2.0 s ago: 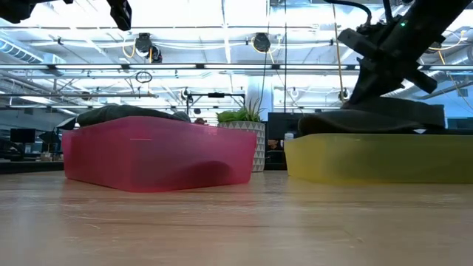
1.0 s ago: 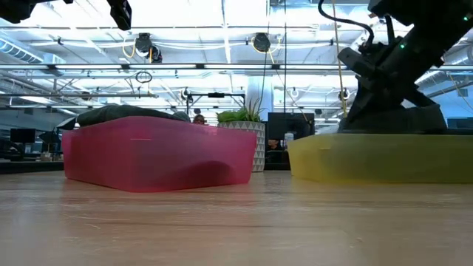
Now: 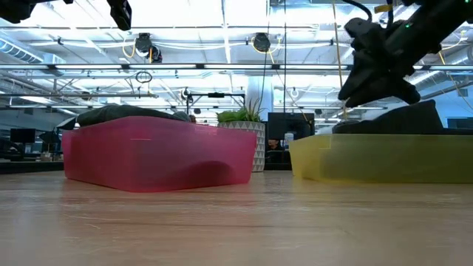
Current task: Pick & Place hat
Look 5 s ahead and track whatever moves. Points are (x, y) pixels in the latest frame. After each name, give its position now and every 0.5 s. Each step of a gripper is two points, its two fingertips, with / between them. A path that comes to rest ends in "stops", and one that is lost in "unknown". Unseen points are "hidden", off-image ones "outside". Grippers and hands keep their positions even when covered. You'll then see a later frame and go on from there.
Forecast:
black cap: (387, 140) (387, 140) (387, 142) (387, 144) (387, 144) (387, 144) (387, 147) (387, 149) (387, 149) (385, 148) (383, 146)
robot's right gripper: (334, 97)/(340, 103) (346, 78)/(347, 83) (407, 105)/(407, 107) (410, 140)/(410, 140) (404, 128)/(404, 128) (405, 103)/(404, 105) (425, 142)/(424, 141) (386, 96)/(385, 97) (403, 130)/(402, 130) (405, 154)/(404, 154) (380, 98)/(379, 100)

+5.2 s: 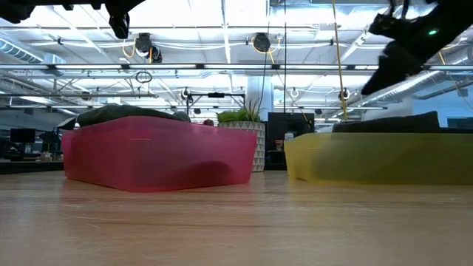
robot's left gripper: outside outside outside outside outside (164, 26)/(164, 15) (166, 55)/(165, 47) (119, 102)/(117, 99) (99, 121)/(98, 119) (100, 124)/(100, 121) (101, 108)/(99, 104)
robot's right gripper: (361, 92)/(362, 91) (356, 131)/(358, 130) (360, 155)/(362, 154) (358, 154)/(360, 154) (344, 113)/(345, 114) (324, 55)/(323, 59) (279, 49)/(279, 54) (203, 90)/(205, 94) (175, 129)/(178, 132) (172, 136)/(175, 139) (180, 103)/(183, 106)

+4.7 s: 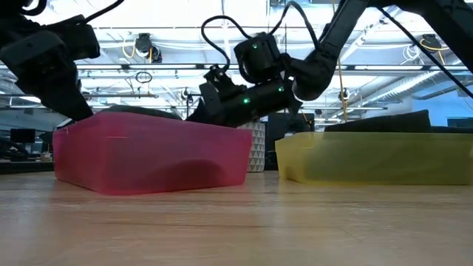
pink plastic bin: (151, 154) (151, 154) (151, 154) (150, 153) (144, 153) (150, 153) (158, 154) (160, 154) stops
robot's left gripper: (99, 125)/(98, 122) (110, 84)/(107, 77) (170, 62)/(172, 57) (190, 128)/(193, 126) (168, 143)/(170, 142) (172, 161)/(175, 161) (192, 119)/(195, 116) (184, 67)/(186, 61) (180, 19)/(177, 11) (148, 22)/(145, 15) (136, 40)/(136, 40)
robot's right gripper: (175, 134)/(178, 136) (187, 91)/(190, 93) (245, 69)/(246, 72) (283, 55)/(284, 59) (287, 54)/(287, 58) (287, 56)/(287, 61) (287, 56)/(287, 60) (288, 57)/(288, 61) (310, 52)/(309, 56) (322, 42)/(321, 42) (339, 62)/(339, 62)

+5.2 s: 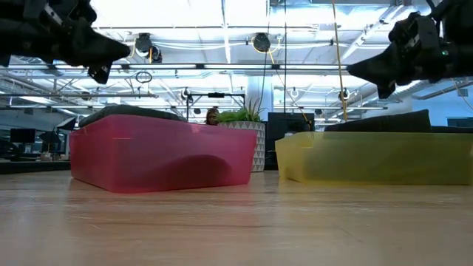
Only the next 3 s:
robot's left gripper: (132, 49)/(132, 48) (122, 62)/(121, 62) (114, 75)/(114, 74) (106, 69)/(106, 69) (108, 62)/(108, 62) (112, 66)/(110, 64) (112, 64)/(110, 62)
robot's right gripper: (346, 66)/(346, 66) (353, 77)/(353, 77) (357, 82)/(357, 82) (362, 85)/(362, 85) stops

